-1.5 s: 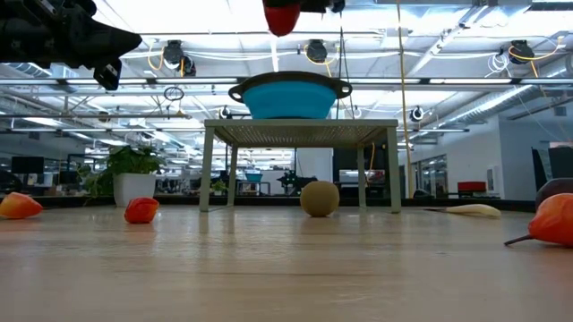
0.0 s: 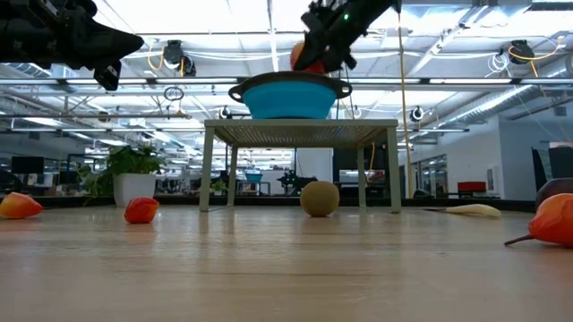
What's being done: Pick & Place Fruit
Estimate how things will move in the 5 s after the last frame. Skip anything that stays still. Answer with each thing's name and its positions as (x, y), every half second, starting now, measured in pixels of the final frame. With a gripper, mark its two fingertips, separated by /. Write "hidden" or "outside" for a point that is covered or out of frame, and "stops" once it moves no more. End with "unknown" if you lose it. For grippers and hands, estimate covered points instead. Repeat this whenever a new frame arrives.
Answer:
red-orange mango: (307, 60) (305, 67) (302, 74) (301, 79) hidden hidden hidden hidden hidden hidden hidden
robot's right gripper: (295, 71)/(307, 79) (286, 90)/(298, 97) (287, 90)/(299, 98) (287, 91)/(300, 99) (292, 97)/(305, 105) (291, 96)/(306, 105) (283, 87)/(299, 96) (283, 78)/(296, 84) (292, 40)/(300, 44) (288, 13)/(292, 17) outside

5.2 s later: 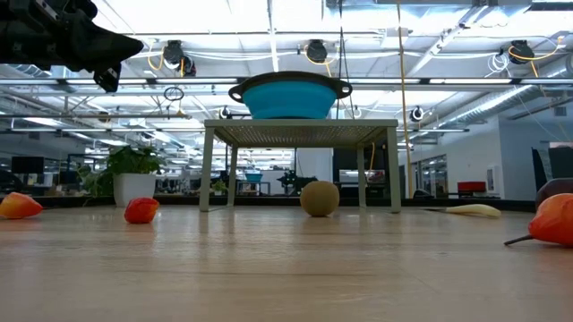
robot's left gripper: (142, 46)/(142, 45) (142, 46)/(142, 45) (148, 49)/(148, 48) (151, 51)/(150, 50) (162, 49)/(162, 48) (181, 47)/(181, 46) (176, 31)/(176, 30) (150, 57)/(150, 56) (95, 82)/(95, 81) (69, 98)/(70, 98) (66, 129)/(70, 126)
robot's right gripper: outside outside outside outside outside outside (473, 10)/(473, 10) (467, 50)/(467, 50) (468, 65)/(468, 65) (467, 59)/(467, 59) (467, 58)/(467, 58)

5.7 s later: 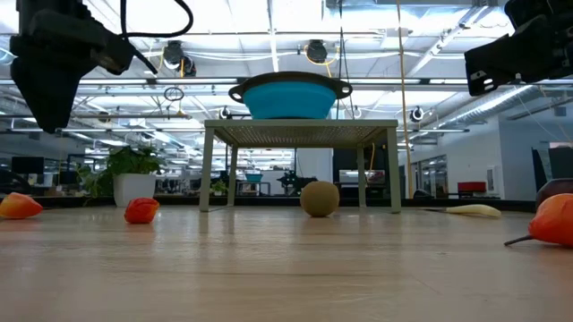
yellow-orange pepper: (20, 206) (20, 206) (20, 206) (20, 206) (20, 207) (46, 185) (72, 163) (129, 110) (231, 12) hidden hidden
robot's left gripper: (45, 134)/(56, 129) (18, 155)/(23, 157) (1, 187)/(5, 193) outside/(4, 214) (8, 209)/(13, 216) (11, 211)/(13, 214) (26, 196)/(30, 197) (158, 120)/(161, 110) (238, 18)/outside outside outside

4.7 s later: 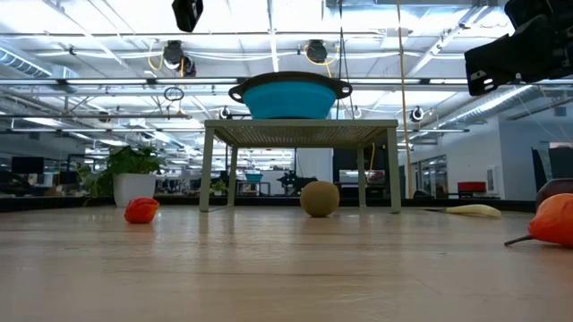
yellow-orange pepper: hidden hidden hidden hidden (239, 36) (209, 44) (180, 52) (180, 58) (197, 57) (219, 40) (240, 17)
robot's left gripper: outside outside outside outside (242, 46)/(250, 28) (219, 79)/(229, 63) (170, 69)/(182, 60) (179, 67)/(189, 61) (200, 64)/(207, 60) (227, 45)/(233, 41) (242, 23)/(248, 19)

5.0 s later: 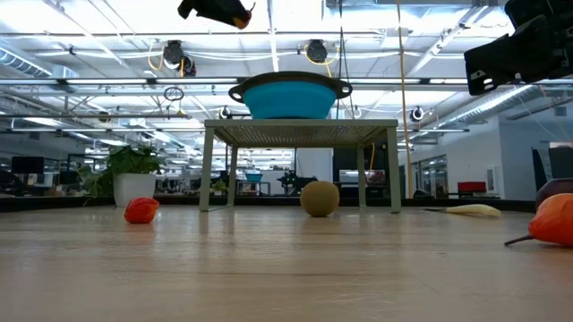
yellow-orange pepper: (240, 17) (257, 31) (274, 46) (288, 65) hidden hidden hidden hidden hidden hidden hidden
robot's left gripper: (242, 23)/(248, 19) (251, 27)/(257, 22) (275, 43)/(280, 41) (289, 68)/(293, 66) (285, 86)/(288, 84) (284, 86)/(288, 84) (283, 87)/(289, 84) (272, 47)/(279, 41) (232, 41)/(240, 30) (217, 18)/(229, 2) (154, 64)/(171, 57)

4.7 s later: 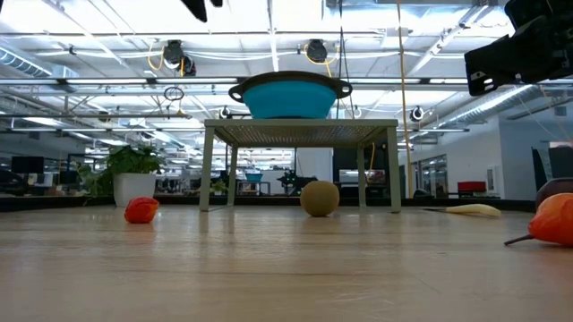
robot's left gripper: (204, 25)/(217, 11) (105, 87)/(125, 85) outside/(0, 125) outside outside outside outside outside outside outside (13, 212)/(55, 195)

